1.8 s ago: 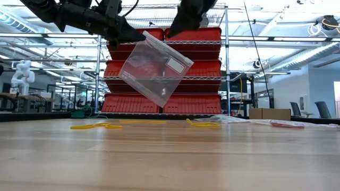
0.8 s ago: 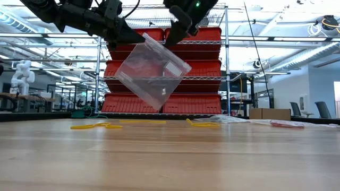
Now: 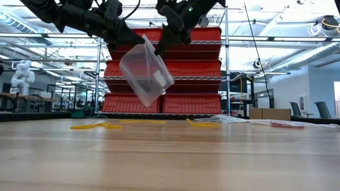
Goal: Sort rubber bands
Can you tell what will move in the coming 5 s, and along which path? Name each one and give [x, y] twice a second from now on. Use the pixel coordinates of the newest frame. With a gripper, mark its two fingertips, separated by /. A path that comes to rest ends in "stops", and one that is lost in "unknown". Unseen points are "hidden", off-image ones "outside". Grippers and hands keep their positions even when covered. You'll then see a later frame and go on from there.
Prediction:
clear zip bag with white label: [147, 72] [147, 72] [148, 72] [148, 72] [148, 69] [149, 67] [152, 65] [169, 67] [172, 71] [159, 79] [155, 80]
robot's left gripper: [144, 42]/[144, 42] [144, 45]/[144, 45] [149, 50]/[149, 50] [151, 42]/[151, 42] [152, 37]/[152, 37] [161, 40]/[161, 40] [160, 36]/[160, 36] [164, 37]/[164, 37] [163, 38]/[163, 38] [151, 48]/[151, 48] [150, 49]/[150, 49]
robot's right gripper: [156, 53]/[156, 53] [154, 60]/[154, 60] [155, 63]/[155, 63] [152, 63]/[152, 63] [140, 62]/[140, 62] [142, 63]/[146, 65] [156, 49]/[161, 59] [170, 34]/[173, 45] [179, 25]/[181, 36] [214, 54]/[213, 61] [211, 113]/[212, 113]

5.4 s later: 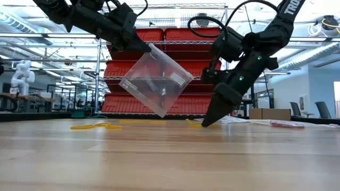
yellow rubber band: [202, 124] [197, 122] [191, 95] [180, 56] [174, 48] [174, 51] [174, 48] [175, 46] stops
robot's left gripper: [150, 50]/[150, 50] [150, 50]/[150, 50] [151, 49]/[151, 49] [152, 48]/[152, 48] [153, 46]/[153, 46] stops
robot's right gripper: [204, 131]/[206, 129] [203, 133]/[204, 133] [199, 105]/[199, 105] [183, 44]/[183, 44] [179, 47]/[179, 47] [175, 60]/[175, 60] [174, 50]/[174, 50] [176, 48]/[176, 48] [177, 48]/[177, 48] [175, 45]/[175, 45] [175, 45]/[175, 45]

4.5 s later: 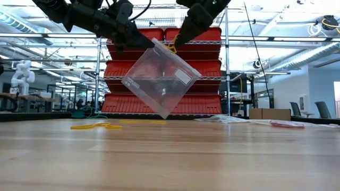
clear zip bag with white label: [160, 79] [161, 78] [161, 78] [161, 77] [161, 77] [160, 77] [159, 76] [159, 72] [155, 66] [164, 73] [157, 77]
yellow rubber band: [173, 45] [175, 45] [177, 44] [177, 45] [174, 49] [169, 54] [166, 64] [170, 77] [157, 77] [164, 90] [154, 91]
robot's left gripper: [153, 46]/[153, 46] [154, 45]/[154, 45] [154, 45]/[154, 45] [154, 45]/[154, 45] [154, 45]/[154, 45] [154, 45]/[154, 45] [154, 43]/[154, 43] [155, 41]/[155, 41] [163, 34]/[163, 34] [160, 44]/[160, 44] [161, 47]/[161, 47]
robot's right gripper: [175, 45]/[175, 45] [175, 45]/[175, 45] [178, 47]/[178, 47] [181, 45]/[181, 45] [178, 44]/[178, 44] [172, 55]/[172, 55] [165, 63]/[165, 64] [177, 50]/[178, 55] [169, 53]/[170, 54] [163, 52]/[163, 52] [158, 60]/[159, 60]

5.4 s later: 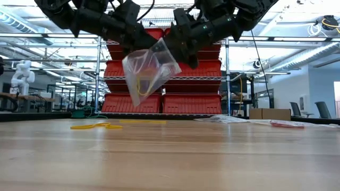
clear zip bag with white label: [149, 71] [154, 73] [143, 73] [128, 72] [116, 71] [114, 72] [113, 72] [124, 76] [138, 81] [140, 78] [144, 71]
yellow rubber band: [146, 83] [154, 90] [143, 91] [126, 91] [113, 90] [111, 91] [110, 92] [120, 97] [133, 101] [137, 98] [143, 92]
yellow rubber band: [142, 121] [142, 121] [142, 121] [142, 121] [143, 121] [144, 121] [151, 108] [169, 61] [167, 49] [168, 36] [166, 34]
robot's left gripper: [161, 46]/[161, 46] [154, 53]/[154, 53] [146, 54]/[146, 54] [127, 50]/[127, 50] [113, 41]/[113, 41] [112, 43]/[112, 43] [112, 43]/[112, 43] [121, 46]/[121, 46] [134, 49]/[134, 49] [136, 47]/[136, 47] [139, 40]/[139, 40]
robot's right gripper: [153, 49]/[158, 59] [156, 50]/[162, 60] [164, 43]/[169, 52] [164, 72]/[170, 78] [152, 115]/[159, 116] [157, 122]/[159, 122] [163, 98]/[163, 98] [170, 41]/[170, 41] [169, 29]/[169, 29] [168, 12]/[168, 12] [167, 10]/[167, 10]

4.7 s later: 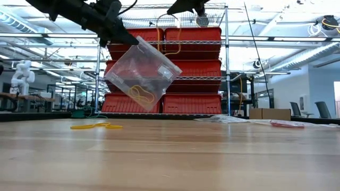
clear zip bag with white label: [143, 74] [145, 70] [147, 67] [148, 67] [147, 67] [145, 67] [144, 66] [143, 65] [140, 65] [123, 69] [113, 65]
yellow rubber band: [141, 94] [144, 91] [146, 88] [146, 88] [145, 88] [142, 88] [142, 88] [141, 87] [137, 85] [124, 88] [112, 87]
yellow rubber band: [168, 36] [165, 33] [160, 31] [156, 32] [156, 49] [153, 62] [152, 64] [151, 66] [146, 66] [132, 80] [121, 80]
robot's left gripper: [138, 43]/[138, 43] [139, 40]/[139, 40] [140, 37]/[140, 37] [140, 37]/[140, 37] [140, 37]/[140, 37] [140, 36]/[140, 36] [140, 36]/[140, 36] [140, 36]/[140, 36] [132, 43]/[132, 43] [118, 39]/[118, 39] [108, 34]/[108, 34]
robot's right gripper: [168, 12]/[168, 12] [166, 9]/[166, 9] outside [151, 6]/[151, 6] [158, 30]/[158, 30] [158, 51]/[158, 51] [152, 52]/[153, 53] [154, 47]/[157, 51] [164, 35]/[164, 42] [154, 58]/[154, 66] [116, 89]/[123, 94]

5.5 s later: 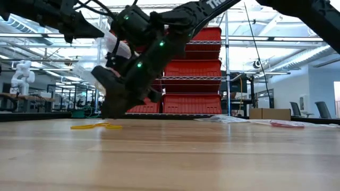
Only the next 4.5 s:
clear zip bag with white label: [110, 65] [110, 66] [111, 66] [112, 67] [119, 75] [128, 78] [132, 76] [134, 72] stops
yellow rubber band: [108, 87] [108, 88] [108, 88] [110, 89] [117, 97] [126, 99] [129, 97] stops
yellow rubber band: [119, 82] [119, 82] [120, 83] [121, 84] [128, 92] [136, 94] [140, 91] [142, 88] stops
yellow rubber band: [97, 126] [98, 126] [109, 120] [143, 81] [151, 43] [155, 37] [154, 36] [152, 34] [154, 28] [153, 30]
robot's left gripper: [105, 37]/[105, 37] [105, 37]/[105, 37] [105, 36]/[105, 36] [106, 38]/[106, 38] [115, 45]/[115, 45] [123, 48]/[123, 48] [126, 43]/[126, 43] stops
robot's right gripper: [104, 114]/[114, 115] [109, 127]/[114, 127] [125, 122]/[125, 122] [142, 50]/[142, 50] [150, 16]/[150, 16] [152, 11]/[152, 11] [152, 11]/[152, 11] [153, 10]/[153, 10] [153, 3]/[153, 3] [154, 4]/[154, 4]

